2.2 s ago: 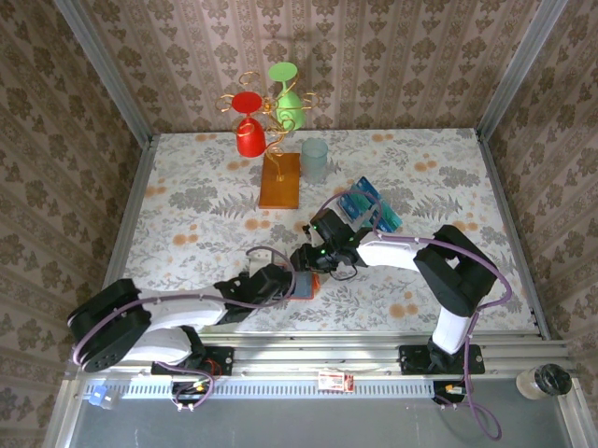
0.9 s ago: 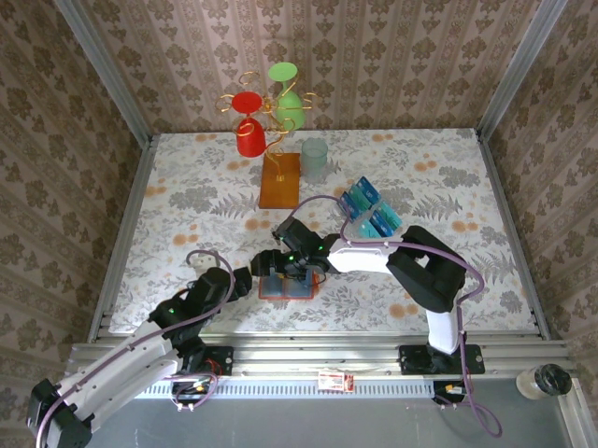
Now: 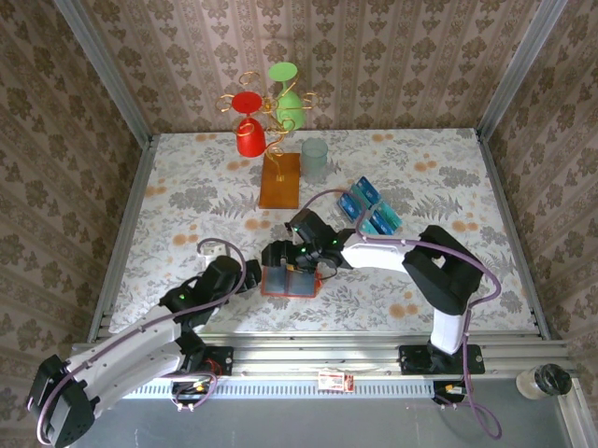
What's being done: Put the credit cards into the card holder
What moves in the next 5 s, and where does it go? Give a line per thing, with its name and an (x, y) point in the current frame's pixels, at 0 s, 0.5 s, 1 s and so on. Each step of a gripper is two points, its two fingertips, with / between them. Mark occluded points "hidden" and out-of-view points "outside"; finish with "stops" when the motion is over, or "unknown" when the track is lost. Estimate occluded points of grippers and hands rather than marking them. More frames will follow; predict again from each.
red card holder with clear sleeves: (290, 281) (290, 279) (290, 279) (296, 279) (304, 278) stops
teal credit card: (370, 232) hidden (370, 232) hidden hidden hidden (372, 237) (372, 237) (372, 236) (364, 231) (333, 239)
robot's left gripper: (221, 271)/(252, 264) (233, 268)/(264, 262) (237, 266)/(268, 261) (241, 267)/(272, 262) (245, 263)/(276, 258) stops
robot's right gripper: (265, 262)/(287, 266) (300, 257)/(322, 257) (317, 275)/(331, 273) (333, 274)/(333, 274) (341, 273)/(349, 272) (347, 231)/(364, 229) (363, 231)/(375, 227) (367, 231)/(376, 228) (368, 230)/(371, 229) (365, 221)/(365, 221) (334, 244)/(334, 244)

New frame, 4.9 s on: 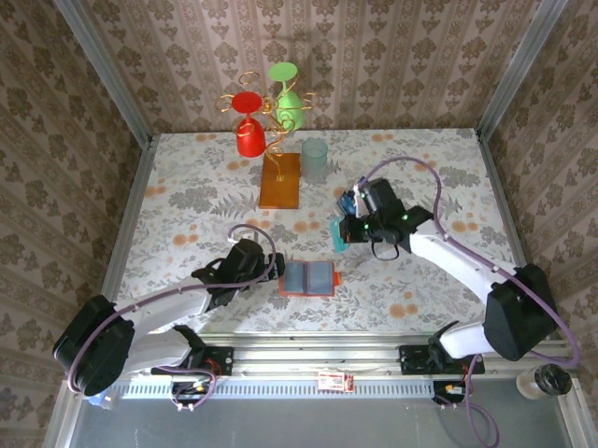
teal credit card: (338, 234) (312, 260) (305, 267) (305, 268) (305, 265) (306, 261) (307, 259) (309, 261) (311, 264) (310, 267) (309, 270)
robot's left gripper: (247, 262)/(277, 259) (248, 263)/(279, 261) (251, 266)/(282, 265) (252, 272)/(283, 272) (252, 272)/(283, 274) stops
robot's right gripper: (341, 230)/(341, 230) (311, 256)/(311, 256) (309, 261)/(309, 261) (309, 262)/(309, 262) (308, 262)/(308, 262) (308, 263)/(308, 263) (313, 255)/(313, 255) (318, 259)/(318, 259) (315, 258)/(315, 258) (316, 264)/(316, 264) (314, 266)/(314, 266)

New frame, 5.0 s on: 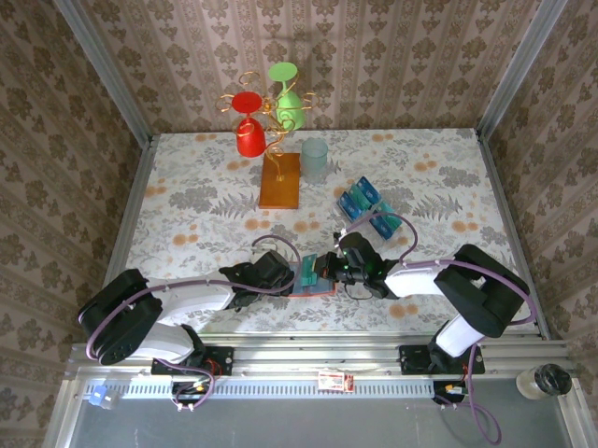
teal credit card: (309, 270) (310, 274) (311, 276) (311, 278) (305, 278) (301, 278) (298, 279) (295, 279) stops
robot's left gripper: (253, 273)/(285, 277) (253, 273)/(285, 277) (254, 274)/(286, 277) (254, 273)/(286, 277) (254, 273)/(286, 277) (249, 273)/(281, 275) (245, 273)/(277, 275) (245, 273)/(277, 275) (243, 272)/(275, 273) (238, 273)/(271, 273) (238, 275)/(271, 275)
robot's right gripper: (314, 266)/(314, 266) (315, 269)/(315, 269) (316, 273)/(316, 273) (317, 274)/(317, 274) (313, 275)/(313, 275) (309, 272)/(318, 273) (310, 271)/(311, 271) (301, 274)/(301, 274) (300, 271)/(300, 271) (304, 274)/(304, 274) (303, 279)/(303, 279)

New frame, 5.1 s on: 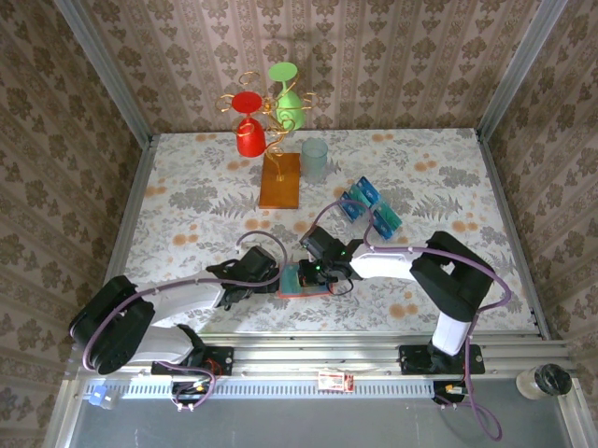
robot's left gripper: (238, 274)/(271, 275) (238, 274)/(271, 275) (238, 274)/(271, 275) (234, 268)/(266, 268) (258, 266)/(291, 268) (270, 266)/(302, 269) (273, 268)/(305, 271) (273, 271)/(305, 274) stops
robot's right gripper: (302, 279)/(302, 279) (301, 280)/(301, 280) (301, 280)/(301, 280) (310, 265)/(312, 265) (321, 254)/(323, 254) (323, 262)/(325, 262) (321, 266)/(322, 266) stops

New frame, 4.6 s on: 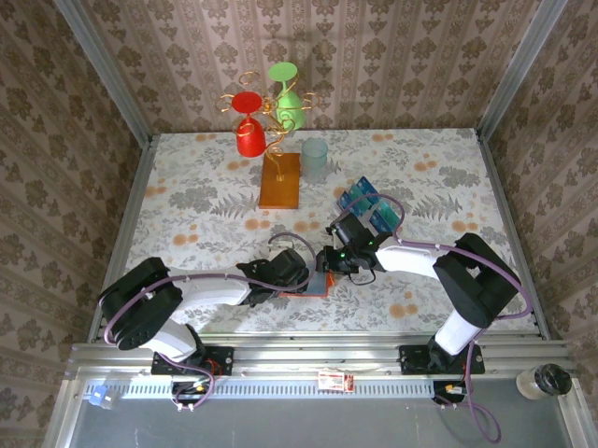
robot's left gripper: (274, 272)/(301, 275) (274, 272)/(301, 275) (274, 272)/(300, 275) (273, 272)/(300, 275) (265, 267)/(296, 269) (236, 264)/(268, 260) (225, 268)/(257, 264) (226, 267)/(258, 263) (229, 267)/(261, 263) (232, 269)/(264, 266) (236, 267)/(267, 264)
robot's right gripper: (318, 266)/(324, 267) (316, 265)/(323, 265) (313, 268)/(320, 269) (309, 269)/(316, 270) (301, 264)/(308, 266) (277, 263)/(289, 265) (267, 275)/(280, 277) (266, 271)/(278, 273) (287, 240)/(299, 243) (355, 214)/(370, 214) (378, 219)/(389, 216)

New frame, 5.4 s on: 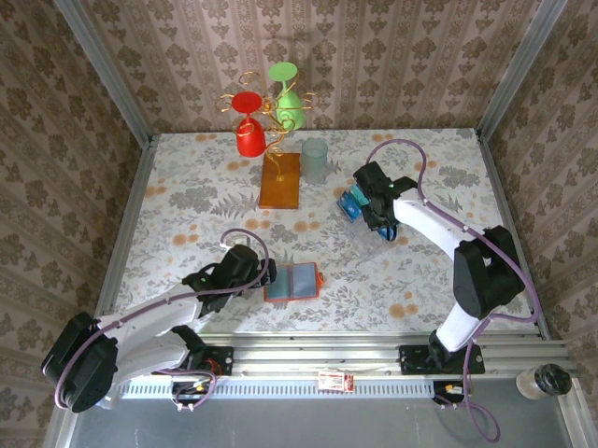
blue credit card: (382, 227) (381, 227) (378, 222) (345, 231) (317, 256) (304, 268) (299, 270) (296, 272) stops
robot's left gripper: (236, 267)/(268, 264) (237, 267)/(269, 264) (237, 267)/(269, 264) (237, 267)/(269, 265) (240, 276)/(273, 276) (237, 278)/(270, 279) (234, 282)/(267, 282) stops
robot's right gripper: (381, 219)/(387, 217) (382, 218)/(383, 218) (375, 214)/(375, 214) (353, 215)/(353, 215) (320, 257)/(320, 257) (310, 263)/(310, 263) (306, 264)/(306, 264) (303, 267)/(303, 267) stops

